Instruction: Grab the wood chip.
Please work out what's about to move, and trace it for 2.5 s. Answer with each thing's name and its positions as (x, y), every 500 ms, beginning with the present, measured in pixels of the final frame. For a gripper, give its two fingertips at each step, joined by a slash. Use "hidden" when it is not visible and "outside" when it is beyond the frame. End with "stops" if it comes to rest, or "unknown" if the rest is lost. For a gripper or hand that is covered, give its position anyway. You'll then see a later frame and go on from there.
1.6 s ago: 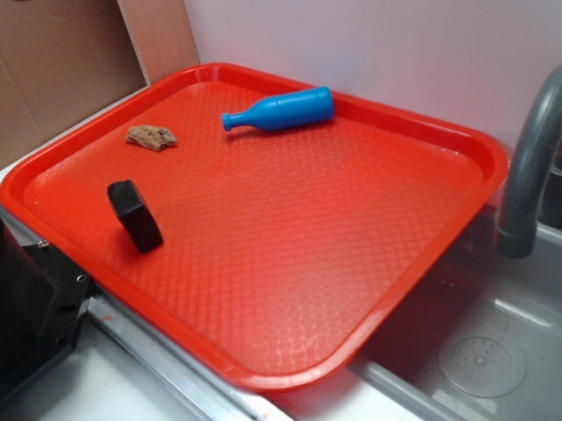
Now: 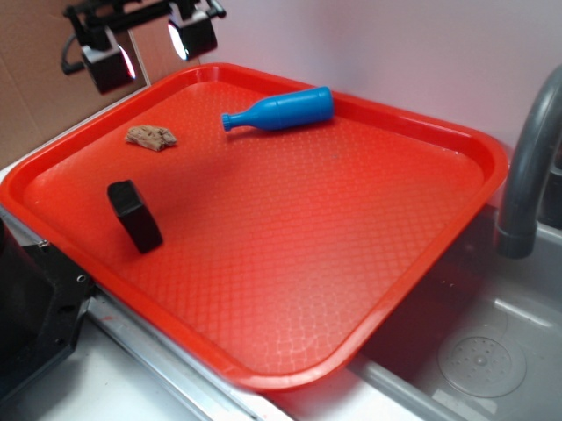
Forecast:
brown wood chip: (151, 138) (151, 138) (151, 138) (156, 127) (165, 109) (174, 90)
robot's right gripper: (127, 87)/(192, 58) (133, 116)/(186, 88) (139, 149)/(185, 121) (152, 149)/(186, 126) (158, 144)/(183, 129) (169, 111)/(203, 102)

